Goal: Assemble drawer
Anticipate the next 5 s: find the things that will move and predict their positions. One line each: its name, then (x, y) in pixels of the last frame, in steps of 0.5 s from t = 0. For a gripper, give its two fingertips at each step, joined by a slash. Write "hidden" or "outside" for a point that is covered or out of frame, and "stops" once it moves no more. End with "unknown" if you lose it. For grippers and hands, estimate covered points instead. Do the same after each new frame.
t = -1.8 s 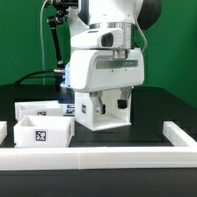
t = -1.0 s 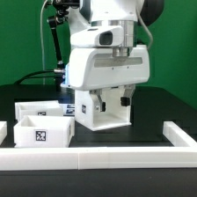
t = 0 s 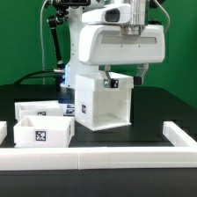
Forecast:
white drawer housing: (104, 100) (104, 100) (104, 100) (104, 100) (104, 100) (103, 101) (100, 101) (101, 103) (106, 107) (114, 112) (118, 113)
robot gripper: (113, 87)/(137, 85) (111, 82)/(136, 80) (113, 73)/(137, 73) (114, 73)/(136, 73) (113, 82)/(132, 81) (115, 84)/(127, 83) (119, 84)/(122, 83) (121, 86)/(124, 85) (128, 89)/(131, 88) (137, 92)/(140, 92) (142, 94)/(145, 94)

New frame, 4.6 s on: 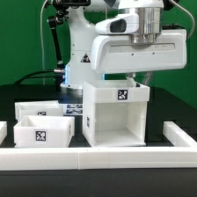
white drawer housing: (115, 112) (118, 113) (121, 114) (123, 113) (128, 113) (136, 112) (144, 114) (150, 116) (157, 118) stops
robot gripper: (139, 93)/(142, 92) (142, 94)/(146, 94) (146, 96)/(151, 96) (149, 97)/(154, 97) (150, 96)/(154, 97) (152, 96)/(155, 98) (154, 99)/(158, 100) (157, 102)/(161, 104) (161, 105)/(163, 107) (158, 103)/(169, 107) (154, 97)/(175, 100)

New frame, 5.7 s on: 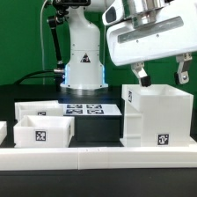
white drawer tray with knob: (44, 131) (44, 131) (44, 131) (44, 131) (44, 131) (44, 131) (44, 131) (44, 131) (44, 131) (43, 131) (40, 132)
robot gripper: (147, 87)/(178, 84) (134, 80)/(176, 76) (116, 78)/(158, 72) (88, 84)/(128, 78) (61, 95)/(100, 90) (53, 103)/(92, 100) (44, 117)/(80, 116) (45, 124)/(81, 123) (47, 130)/(82, 130) (52, 134)/(77, 134) (60, 134)/(69, 135)

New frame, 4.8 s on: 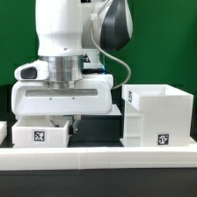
white drawer tray with knob: (42, 131) (38, 132) (38, 132) (45, 131) (49, 133) (56, 135) (61, 135) (77, 136) (90, 137) (95, 138) (103, 138)
robot gripper: (58, 134)/(71, 135) (62, 135)/(66, 135) (62, 134)/(66, 133) (65, 132)/(69, 131) (66, 133)/(69, 132) (66, 135)/(69, 133) (63, 135)/(64, 133) (72, 136)/(73, 134) (80, 137)/(80, 135) (86, 137)/(86, 135) (93, 137)/(92, 135)

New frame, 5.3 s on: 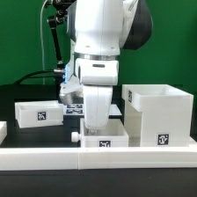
white drawer tray with knob: (102, 137) (108, 138) (110, 138) (114, 138) stops
robot gripper: (93, 136)/(92, 134) (96, 137)/(95, 135) (97, 137)/(96, 135) (101, 138)/(100, 135) (101, 138)/(100, 135) (104, 138)/(103, 136) (105, 138)/(105, 136) (104, 138)/(103, 136) stops

